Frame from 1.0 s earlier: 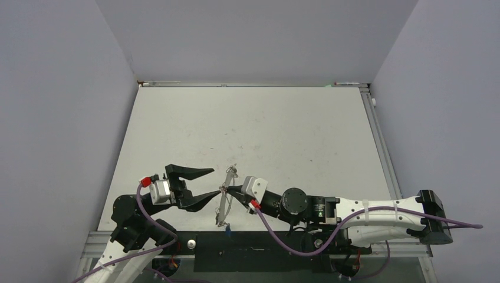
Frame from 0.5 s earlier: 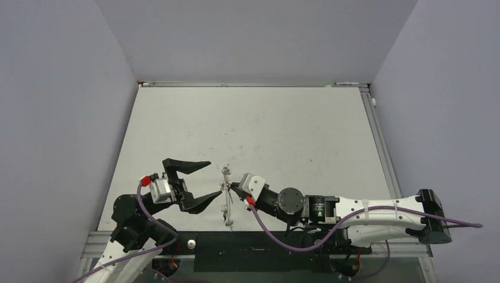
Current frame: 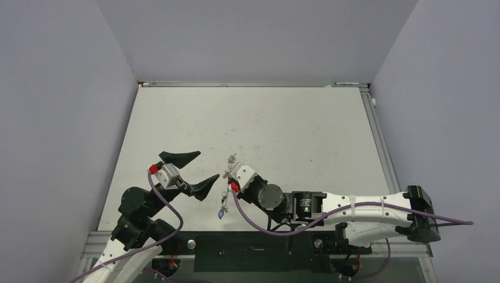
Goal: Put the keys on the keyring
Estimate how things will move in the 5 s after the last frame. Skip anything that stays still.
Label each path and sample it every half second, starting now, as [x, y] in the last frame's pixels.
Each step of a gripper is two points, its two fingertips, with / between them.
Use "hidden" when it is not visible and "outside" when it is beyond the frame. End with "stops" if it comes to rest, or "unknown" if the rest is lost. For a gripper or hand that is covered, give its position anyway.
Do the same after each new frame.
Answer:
large metal keyring with tagged keys: [228, 185] [228, 171] [205, 160] [230, 170] stops
robot's left gripper: [199, 152]/[218, 173] [190, 149]/[212, 165] [183, 148]/[207, 162] [180, 147]/[205, 160] stops
robot's right gripper: [235, 175]/[236, 173] [239, 162]/[241, 160] [213, 148]/[214, 146] [246, 181]/[247, 179] [247, 188]/[252, 182] [240, 175]/[248, 168] [228, 174]/[233, 170] [225, 178]/[229, 174] [226, 179]/[231, 175] [231, 177]/[236, 172] [257, 154]/[278, 143]

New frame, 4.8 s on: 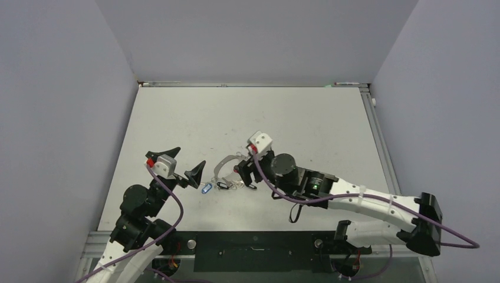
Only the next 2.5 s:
robot's left gripper: [179, 148]/[204, 160] [179, 148]/[204, 160] [176, 147]/[202, 159] [176, 147]/[201, 159] [163, 148]/[191, 151] [164, 149]/[191, 150]
robot's right gripper: [235, 166]/[250, 152] [282, 146]/[305, 143] [298, 148]/[322, 152] [300, 152]/[326, 158] [311, 144]/[335, 153] [299, 140]/[323, 145]

